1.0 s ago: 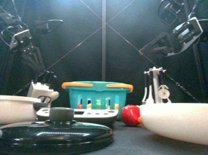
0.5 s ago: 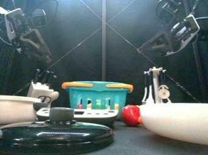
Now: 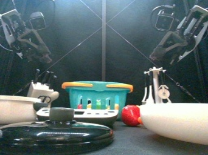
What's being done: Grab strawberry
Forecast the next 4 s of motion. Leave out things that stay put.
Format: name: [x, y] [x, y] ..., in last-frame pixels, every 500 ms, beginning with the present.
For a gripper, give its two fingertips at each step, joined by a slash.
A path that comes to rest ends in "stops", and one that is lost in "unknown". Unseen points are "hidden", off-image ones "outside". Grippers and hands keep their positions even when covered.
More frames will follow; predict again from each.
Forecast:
robot's left gripper: [50, 60]/[46, 47] [45, 63]/[39, 50] [42, 63]/[35, 49] [43, 63]/[36, 50] [44, 64]/[38, 51] [45, 61]/[39, 48] [45, 64]/[40, 51] [44, 66]/[39, 54] [43, 67]/[39, 55]
robot's right gripper: [156, 53]/[156, 53] [140, 61]/[139, 74] [127, 75]/[131, 89] [123, 73]/[130, 88] [124, 68]/[132, 80] [128, 83]/[142, 93] [124, 91]/[141, 99] [123, 100]/[142, 107] [125, 102]/[142, 108]

